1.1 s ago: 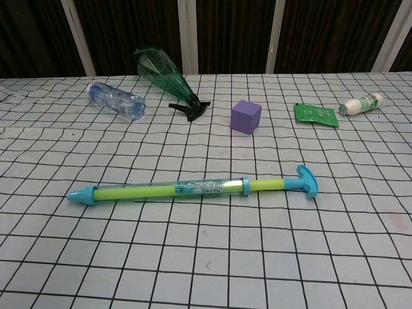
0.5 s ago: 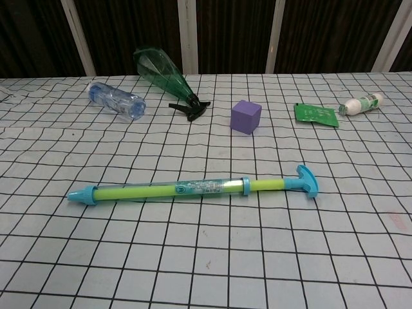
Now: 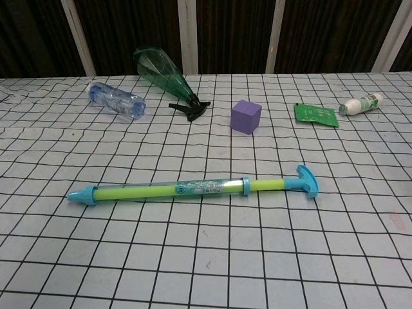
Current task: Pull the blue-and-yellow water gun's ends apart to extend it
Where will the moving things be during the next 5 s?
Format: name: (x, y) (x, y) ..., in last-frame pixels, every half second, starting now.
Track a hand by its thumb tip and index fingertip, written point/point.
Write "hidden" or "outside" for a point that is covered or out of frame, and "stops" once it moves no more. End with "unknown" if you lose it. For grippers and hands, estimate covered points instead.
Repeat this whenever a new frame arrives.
blue-and-yellow water gun: (193, 188) (193, 188) (193, 188) (193, 188) (193, 188) (193, 188) (196, 183) (203, 174) (213, 168) stops
left robot hand: outside outside outside outside outside outside outside outside (14, 145)/(32, 115) (79, 173)/(89, 145) (114, 182)/(120, 160)
right robot hand: outside (396, 171)/(368, 129) (326, 189)/(312, 156) (293, 193)/(283, 166) (282, 192)/(279, 173) (284, 191)/(282, 176) (287, 185)/(286, 172) (292, 175)/(292, 162) (301, 170)/(300, 157) stops

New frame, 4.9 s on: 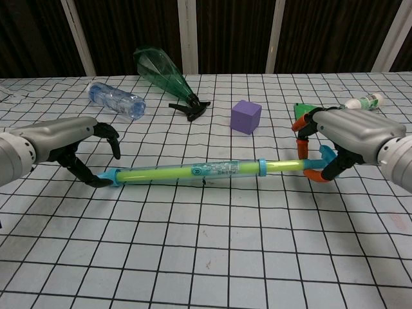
blue-and-yellow water gun: (216, 169) (215, 169) (218, 163) (214, 153) (206, 145) (204, 143) (203, 143) (205, 141) (211, 149) (217, 161) (214, 157)
left robot hand: (111, 182)/(118, 158) (124, 182)/(126, 169) (126, 177)/(127, 165) (104, 167)/(106, 155) (75, 160)/(77, 148) (52, 156)/(55, 144) (42, 157)/(46, 144) (38, 155)/(42, 143) (38, 162)/(50, 134) (38, 172)/(62, 121) outside
right robot hand: (304, 172)/(303, 159) (303, 171)/(303, 158) (308, 166)/(307, 154) (324, 156)/(323, 143) (345, 147)/(345, 134) (364, 145)/(365, 133) (376, 144)/(377, 131) (384, 142)/(385, 130) (391, 146)/(383, 121) (397, 152)/(374, 108) outside

